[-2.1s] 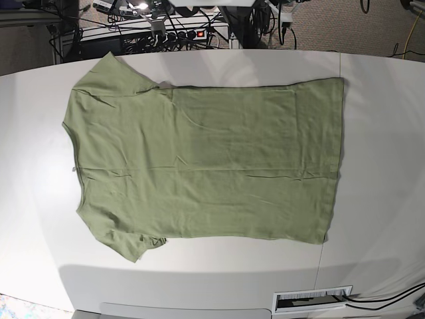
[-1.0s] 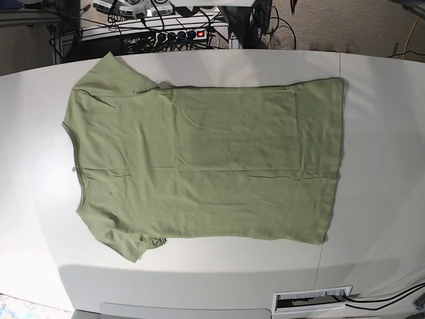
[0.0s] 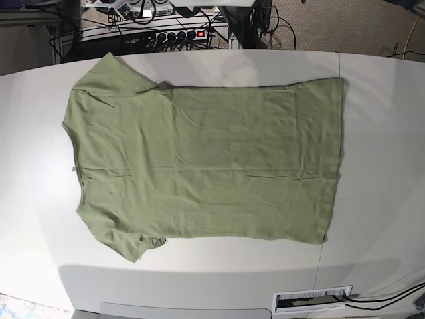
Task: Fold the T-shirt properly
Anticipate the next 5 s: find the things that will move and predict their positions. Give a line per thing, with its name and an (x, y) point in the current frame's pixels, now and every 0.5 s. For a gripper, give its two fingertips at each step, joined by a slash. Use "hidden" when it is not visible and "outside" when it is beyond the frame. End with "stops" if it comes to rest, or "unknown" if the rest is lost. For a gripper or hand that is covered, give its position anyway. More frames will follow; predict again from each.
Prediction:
robot's left gripper: outside outside (312, 16)/(311, 16) (313, 54)/(313, 54) (322, 80)/(316, 72) (327, 91)/(321, 81) (326, 87)/(321, 77) (326, 82)/(322, 72) (330, 91)/(327, 83) (326, 91)/(326, 90) (324, 85)/(324, 83)
robot's right gripper: outside (111, 7)/(111, 8) (97, 24)/(97, 25) (87, 41)/(86, 41) (75, 56)/(75, 56) (75, 54)/(70, 59) (72, 54)/(68, 59) (72, 56)/(68, 61) (72, 60)/(68, 65) (59, 61)/(55, 66) (80, 51)/(70, 66)

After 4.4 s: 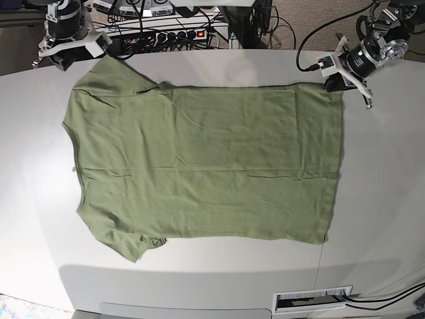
green T-shirt: (200, 159) (200, 159) (200, 158) (200, 158) (200, 158) (200, 157) (202, 150) (208, 137) (211, 139) (213, 144) (215, 146)
robot's left gripper: (326, 93)/(326, 92) (325, 85)/(325, 83) (323, 83)/(322, 82) (322, 83)/(322, 82) (322, 83)/(322, 81) (322, 83)/(322, 81) (322, 71)/(322, 70) (340, 45)/(340, 44) (349, 92)/(349, 91) (351, 146)/(350, 145) (352, 137)/(351, 136)
robot's right gripper: (60, 61)/(55, 66) (78, 51)/(67, 66) (81, 56)/(71, 71) (83, 62)/(73, 76) (89, 69)/(79, 83) (84, 72)/(83, 73) (89, 60)/(89, 61) (81, 40)/(80, 41) (70, 65)/(70, 66) (74, 87)/(73, 87) (78, 98)/(77, 99)

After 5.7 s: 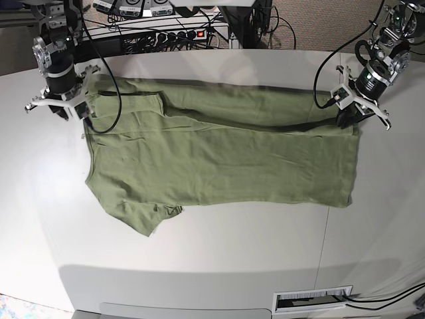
green T-shirt: (215, 146) (215, 146) (215, 146) (215, 146) (215, 146) (214, 144) (212, 136) (213, 128) (215, 123) (221, 125) (223, 124)
robot's left gripper: (341, 130)/(338, 126) (336, 130)/(335, 129) (342, 142)/(339, 137) (329, 132)/(328, 131) (329, 135)/(329, 134) (325, 120)/(324, 119) (325, 96)/(325, 96) (327, 84)/(327, 83) (326, 86)/(326, 85) (346, 125)/(345, 122) (337, 91)/(336, 88)
robot's right gripper: (70, 108)/(63, 112) (79, 111)/(76, 112) (93, 127)/(93, 127) (91, 127)/(91, 128) (91, 122)/(91, 122) (96, 111)/(95, 111) (82, 95)/(81, 95) (81, 82)/(80, 82) (83, 82)/(83, 83) (73, 96)/(73, 96) (75, 101)/(74, 101)

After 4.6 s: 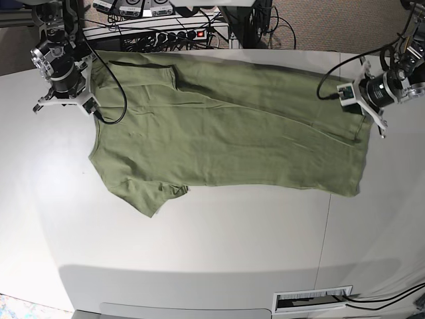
green T-shirt: (222, 125) (223, 124) (220, 116) (220, 120) (220, 120) (220, 120) (220, 120) (220, 120) (220, 120) (222, 121) (223, 123)
robot's left gripper: (343, 116)/(343, 114) (336, 85)/(335, 83) (325, 59)/(325, 57) (325, 68)/(324, 65) (328, 78)/(328, 76) (331, 86)/(331, 84) (347, 145)/(345, 143) (354, 185)/(346, 177) (359, 201)/(350, 194) (354, 185)/(346, 179) (355, 182)/(355, 182)
robot's right gripper: (70, 97)/(70, 97) (75, 101)/(75, 102) (74, 111)/(74, 111) (74, 111)/(74, 111) (74, 111)/(74, 111) (74, 111)/(74, 111) (73, 109)/(73, 110) (78, 107)/(78, 107) stops

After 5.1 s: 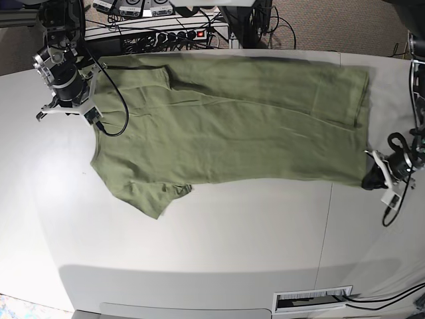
green T-shirt: (224, 123) (226, 124) (228, 125) (228, 125) (228, 125) (228, 125) (227, 123) (223, 118) (224, 108) (220, 101) (218, 98)
robot's left gripper: (361, 187)/(361, 187) (364, 188)/(363, 188) (362, 189)/(362, 189) (362, 191)/(362, 190) (362, 190)/(362, 190) (362, 191)/(362, 190) (371, 185)/(371, 185) (363, 131)/(363, 131) (369, 108)/(369, 108) (374, 108)/(374, 108) (381, 111)/(381, 111)
robot's right gripper: (78, 107)/(78, 107) (96, 138)/(94, 139) (98, 166)/(87, 170) (113, 185)/(102, 188) (120, 175)/(111, 178) (116, 171)/(115, 171) (113, 177)/(113, 177) (116, 153)/(115, 153) (120, 139)/(120, 139) (88, 169)/(87, 170) (89, 161)/(89, 162)

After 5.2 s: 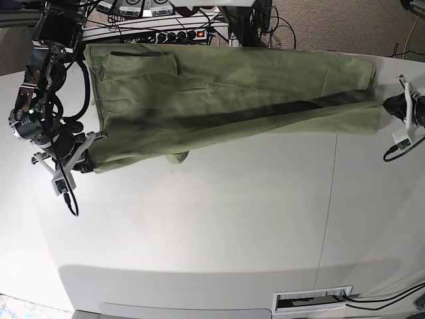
robot's left gripper: (384, 109)/(384, 109) (371, 93)/(371, 93) (363, 84)/(363, 84) (361, 84)/(360, 83) (362, 93)/(354, 80) (359, 96)/(351, 83) (380, 120)/(370, 111) (387, 99)/(379, 96) (377, 95)/(369, 92) (368, 95)/(361, 93) (355, 94)/(354, 94)
robot's right gripper: (89, 161)/(89, 162) (91, 147)/(91, 148) (90, 147)/(89, 147) (85, 149)/(80, 151) (108, 135)/(107, 135) (143, 119)/(142, 119) (138, 119)/(138, 120) stops

